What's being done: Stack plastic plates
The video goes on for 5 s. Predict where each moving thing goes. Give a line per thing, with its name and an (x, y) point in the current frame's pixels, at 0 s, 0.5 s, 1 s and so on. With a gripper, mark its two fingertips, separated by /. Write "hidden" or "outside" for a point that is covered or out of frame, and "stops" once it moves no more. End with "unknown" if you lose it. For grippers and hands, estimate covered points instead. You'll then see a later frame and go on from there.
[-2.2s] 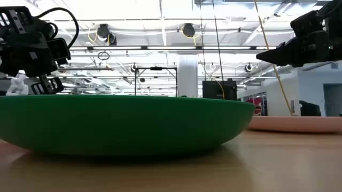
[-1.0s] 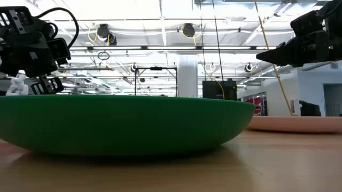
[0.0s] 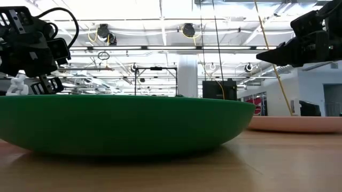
robot's left gripper: (48, 55)/(45, 48) (48, 55)/(45, 48) (48, 55)/(45, 48) (48, 55)/(45, 48) (48, 55)/(45, 48) (48, 55)/(45, 48) (47, 54)/(44, 48) (48, 54)/(44, 48) (48, 54)/(44, 48) (60, 60)/(56, 54) (95, 23)/(93, 19)
robot's right gripper: (260, 61)/(258, 62) (260, 61)/(258, 62) (260, 61)/(258, 62) (260, 61)/(258, 62) (260, 61)/(258, 62) (260, 61)/(258, 62) (259, 63)/(257, 62) (257, 49)/(256, 52) (249, 27)/(248, 31) (232, 19)/(231, 23) (219, 23)/(220, 27)

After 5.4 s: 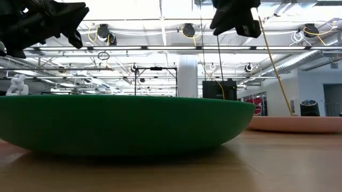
large dark green plate: (119, 125) (119, 125) (119, 125) (119, 125) (119, 125) (119, 125) (119, 125) (136, 56) (152, 35) (160, 78) (164, 106)
robot's left gripper: (88, 8)/(85, 5) outside outside stops
robot's right gripper: (212, 29)/(215, 34) (214, 57)/(217, 60) (207, 66)/(209, 69) (203, 71)/(206, 74) (201, 72)/(213, 83) (201, 114)/(214, 119) (199, 118)/(207, 121) (200, 77)/(200, 78) (192, 70)/(193, 70) (198, 94)/(198, 94) (197, 94)/(198, 94)

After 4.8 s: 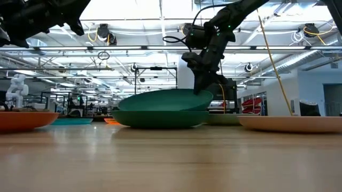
large dark green plate: (165, 103) (162, 109) (160, 114) stops
olive green plate: (229, 119) (229, 119) (229, 119) (229, 119) (229, 119) (229, 119) (229, 119) (229, 118) (224, 111) (191, 89) (182, 101)
robot's left gripper: outside outside (92, 2)/outside (100, 13)/(99, 9) (105, 15)/(106, 12) (109, 6)/(110, 4) (109, 2)/(109, 0) stops
robot's right gripper: (197, 94)/(198, 94) (194, 92)/(198, 95) (195, 75)/(198, 79) (224, 66)/(223, 69) (230, 100)/(229, 100) (229, 108)/(229, 107) (229, 115)/(229, 113) (229, 119)/(230, 117) (221, 107)/(221, 107) (190, 79)/(190, 79) (177, 92)/(177, 92)

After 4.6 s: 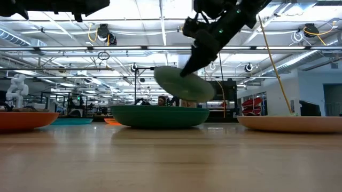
olive green plate: (184, 84) (181, 105) (174, 109) hidden hidden hidden hidden hidden hidden hidden hidden
robot's right gripper: (183, 76)/(183, 76) (175, 90)/(176, 90) (202, 76)/(205, 75) (261, 105)/(261, 105) (261, 115)/(261, 115) (255, 119)/(255, 119) (227, 103)/(227, 103) (261, 93)/(263, 94) (285, 106)/(287, 105) (286, 118)/(288, 117) (279, 118)/(280, 118)

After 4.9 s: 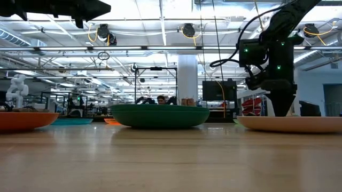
pale pink plate: (294, 124) (278, 117) (243, 91) (184, 82) (173, 107) stops
robot's left gripper: (110, 9)/(111, 7) (111, 13)/(111, 10) (105, 38)/(105, 34) (103, 30)/(103, 26) (100, 36)/(100, 32) (91, 79)/(92, 76) (67, 97)/(70, 94) (27, 105)/(31, 104) (20, 101)/(24, 100) (16, 102)/(20, 101) (19, 102)/(30, 101)
robot's right gripper: (280, 118)/(281, 117) (288, 113)/(288, 113) (251, 80)/(252, 80) (206, 84)/(206, 84) (198, 87)/(200, 88) (196, 62)/(198, 63) (201, 38)/(203, 40) stops

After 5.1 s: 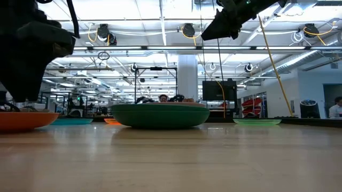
red-orange plate: (6, 122) (6, 122) (10, 121) (55, 65) (126, 47) (166, 67) (174, 91) (172, 96) (171, 100) (170, 103) (170, 103)
robot's left gripper: (22, 102)/(33, 100) (18, 125)/(28, 129) (19, 127)/(21, 128) (56, 55)/(56, 55) (130, 28)/(130, 28) (156, 56)/(156, 56) (159, 93)/(158, 93) (155, 96)/(153, 96) (149, 94)/(142, 93) (137, 57)/(131, 54) (121, 59)/(119, 59)
robot's right gripper: (203, 37)/(204, 39) (203, 38)/(205, 40) (204, 39)/(205, 41) (204, 39)/(205, 41) (204, 40)/(206, 42) (210, 47)/(211, 48) (210, 47)/(211, 49) (210, 47)/(211, 49) (210, 48)/(211, 50) (214, 56)/(215, 58) (220, 80)/(223, 80)

